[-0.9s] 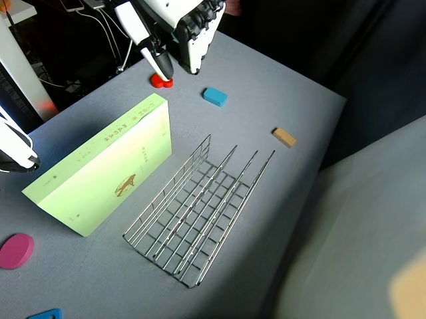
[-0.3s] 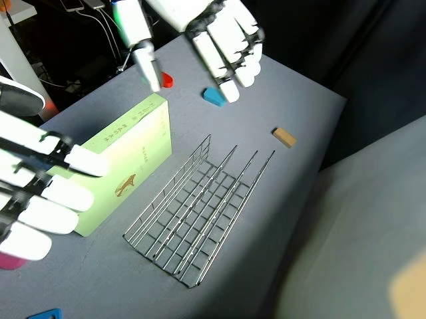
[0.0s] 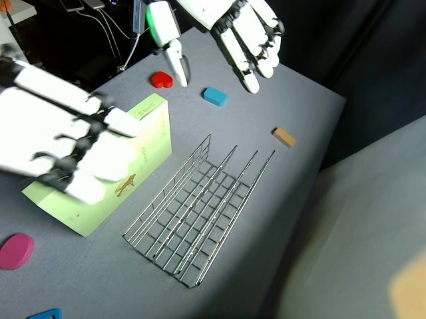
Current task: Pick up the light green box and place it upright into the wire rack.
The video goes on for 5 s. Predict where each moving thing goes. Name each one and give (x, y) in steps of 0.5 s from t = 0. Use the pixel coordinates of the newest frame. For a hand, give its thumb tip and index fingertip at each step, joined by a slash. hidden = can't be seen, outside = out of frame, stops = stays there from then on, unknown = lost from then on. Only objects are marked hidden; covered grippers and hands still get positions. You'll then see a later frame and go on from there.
light green box: (106, 165) (106, 165) (106, 165) (106, 165) (106, 165) (107, 166) (106, 162) (102, 152) (97, 141) (122, 132) (145, 127)
left robot hand: (23, 66)/(142, 130) (61, 85)/(160, 112) (87, 106)/(175, 109) (93, 123)/(180, 127) (97, 126)/(180, 126) (101, 130)/(161, 135) (100, 127)/(151, 133) (93, 112)/(155, 114) (87, 96)/(158, 95) (116, 74)/(186, 72) (146, 74)/(212, 73)
right robot hand: (185, 86)/(255, 92) (194, 89)/(261, 96) (202, 90)/(268, 96) (206, 87)/(273, 93) (206, 86)/(273, 92) (206, 85)/(273, 91) (207, 84)/(273, 90) stops

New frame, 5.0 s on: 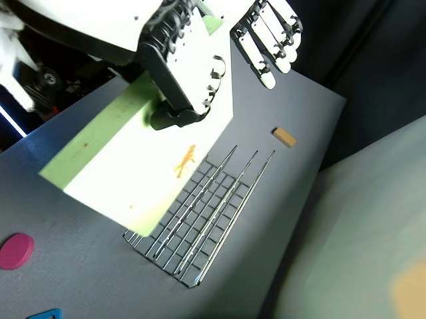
light green box: (148, 126) (158, 141) (164, 156) (170, 170) (174, 177) (178, 183) stops
left robot hand: (149, 74)/(214, 73) (159, 97)/(222, 96) (167, 120)/(222, 117) (172, 139)/(224, 135) (177, 148)/(224, 142) (181, 156)/(225, 148) (184, 161)/(226, 152) (182, 159)/(229, 156) (167, 152)/(227, 152) (140, 140)/(215, 137) (116, 130)/(205, 123)
right robot hand: (208, 82)/(272, 88) (206, 83)/(270, 90) (205, 84)/(269, 91) (205, 84)/(269, 91) (205, 84)/(269, 91) (205, 84)/(268, 91) (205, 84)/(268, 91) (204, 85)/(267, 91) (203, 87)/(265, 94) (203, 90)/(263, 98) (202, 93)/(262, 101)

